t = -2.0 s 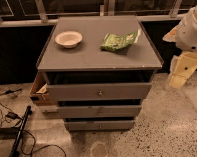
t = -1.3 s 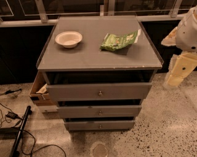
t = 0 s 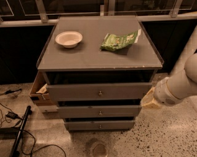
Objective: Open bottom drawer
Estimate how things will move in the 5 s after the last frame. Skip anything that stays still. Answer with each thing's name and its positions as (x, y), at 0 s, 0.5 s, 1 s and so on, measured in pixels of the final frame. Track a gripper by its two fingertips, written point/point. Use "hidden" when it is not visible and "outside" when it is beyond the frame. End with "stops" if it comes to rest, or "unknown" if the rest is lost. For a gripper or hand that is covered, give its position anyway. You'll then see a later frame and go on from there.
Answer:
gripper with yellow fingers: (142, 106)/(141, 103) (141, 108)/(140, 106) (133, 117)/(132, 115) (126, 125)/(125, 123) (126, 127)/(125, 125) (121, 132)/(121, 130) (116, 137)/(115, 135) (115, 140)/(114, 138) (114, 140)/(114, 138) (114, 144)/(115, 136) (113, 153)/(118, 126)

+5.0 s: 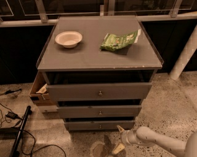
gripper with yellow fingers: (113, 153)/(118, 126) (112, 151)/(115, 124) (110, 148)/(112, 122) (110, 146)/(112, 121) (110, 144)/(111, 119) (111, 141)/(114, 118) (113, 139)/(116, 118) (114, 138)/(117, 118) (114, 137)/(117, 118) (114, 138)/(117, 119) (115, 139)/(118, 119)

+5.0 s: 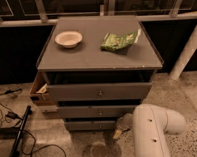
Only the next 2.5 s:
gray drawer with metal knob: (100, 124) (100, 125) (100, 126) (100, 129) (100, 131) (100, 133)
gripper with yellow fingers: (115, 139)/(118, 119) (116, 141)/(119, 120) (117, 144)/(120, 122) (120, 149)/(122, 126) (123, 154)/(124, 132) (125, 156)/(125, 136)

